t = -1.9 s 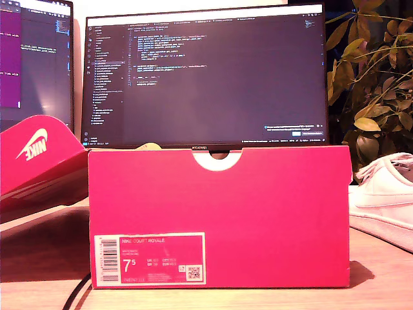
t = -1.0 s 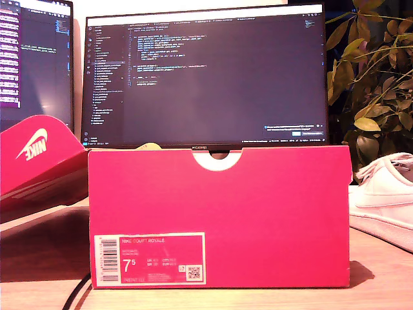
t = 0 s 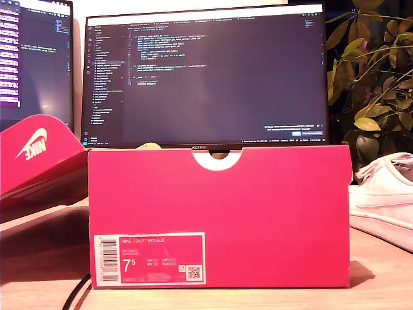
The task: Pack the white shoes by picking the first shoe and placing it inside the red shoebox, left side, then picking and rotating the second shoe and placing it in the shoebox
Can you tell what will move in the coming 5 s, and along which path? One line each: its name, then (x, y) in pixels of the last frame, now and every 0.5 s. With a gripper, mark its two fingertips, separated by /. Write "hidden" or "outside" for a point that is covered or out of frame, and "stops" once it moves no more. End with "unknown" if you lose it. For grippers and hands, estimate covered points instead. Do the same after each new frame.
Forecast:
left gripper: outside outside outside outside (52, 231)/(57, 225) (79, 223)/(83, 218) stops
right gripper: outside outside outside outside outside (398, 98)/(410, 97) (401, 129)/(412, 132) (397, 160)/(410, 167) (388, 196)/(401, 207) (387, 204)/(398, 218) (394, 208)/(400, 216)

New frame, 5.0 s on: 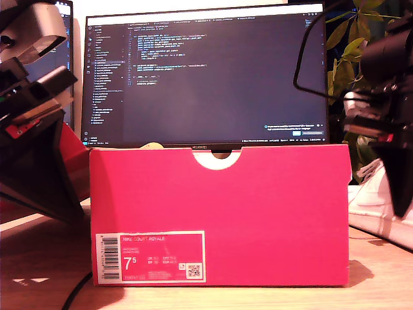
white sneaker: (391, 201) (349, 149) (308, 97) (270, 64) (237, 98) (213, 139) (201, 154) (196, 160) (183, 173) (176, 203) (176, 210)
left gripper: (79, 223)/(83, 218) (79, 223)/(83, 218) (79, 223)/(83, 218) (79, 223)/(83, 218) (78, 224)/(82, 218) (78, 225)/(82, 219) (80, 222)/(84, 216) (84, 216)/(88, 211) stops
right gripper: (394, 208)/(400, 216) (339, 150)/(358, 156) (285, 92)/(316, 95) (237, 54)/(276, 57) (202, 87)/(238, 90) (175, 128)/(209, 131) (163, 142)/(195, 145) (157, 146)/(187, 150) (148, 146)/(174, 149) (137, 144)/(162, 149) (179, 99)/(202, 103)

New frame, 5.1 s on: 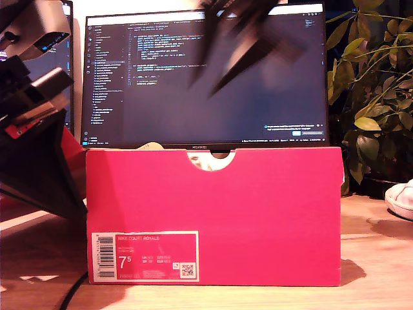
left gripper: (83, 218)/(87, 212) (83, 218)/(87, 212) (82, 222)/(86, 216) (86, 217)/(90, 210) (89, 213)/(94, 207) stops
right gripper: (190, 87)/(212, 92) (262, 77)/(277, 83) (329, 82)/(341, 84) (386, 84)/(401, 83) (371, 93)/(393, 89) (348, 95)/(369, 93) (357, 101)/(379, 98) (372, 103)/(402, 99) (405, 83)/(412, 77) outside outside

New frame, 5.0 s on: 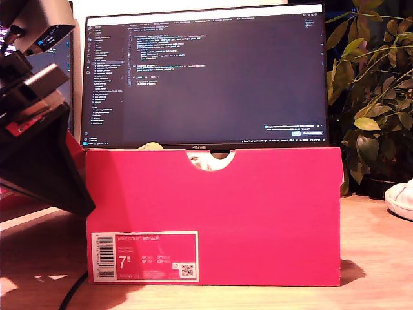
white sneaker: (404, 200) (404, 200) (403, 200) (395, 196) (388, 192) (388, 186) (386, 151) (377, 101) (355, 54) (342, 48) (324, 51)

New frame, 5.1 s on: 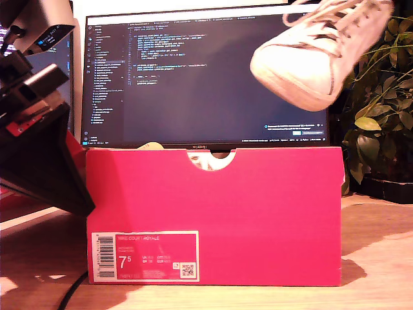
white sneaker: (320, 52) (301, 81) (270, 109) (266, 132) (267, 154) (268, 160) (261, 191) hidden hidden hidden hidden
left gripper: (89, 214)/(94, 207) (89, 213)/(94, 207) (90, 213)/(95, 206) (94, 209)/(99, 202) (99, 204)/(104, 197) (99, 203)/(105, 196) (99, 203)/(105, 196) (87, 211)/(92, 204) (56, 231)/(61, 225) outside outside
right gripper: outside outside (283, 62)/(288, 64) (278, 85)/(283, 87) (270, 111)/(275, 113) (269, 118)/(275, 120) (266, 120)/(276, 119) (259, 116)/(269, 113) (259, 116)/(267, 110) (279, 74)/(288, 70) (299, 33)/(308, 30)

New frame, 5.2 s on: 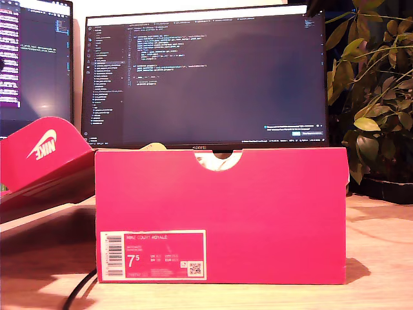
left gripper: outside (38, 93)/(41, 87) (51, 94)/(54, 88) (62, 91)/(65, 85) (68, 87)/(70, 81) (73, 85)/(76, 79) (76, 84)/(79, 78) (68, 100)/(71, 94) (60, 116)/(64, 110) (48, 127)/(52, 121) (30, 130)/(33, 125)
right gripper: (307, 17)/(316, 14) outside (393, 49)/(401, 46) outside outside outside outside outside outside outside outside

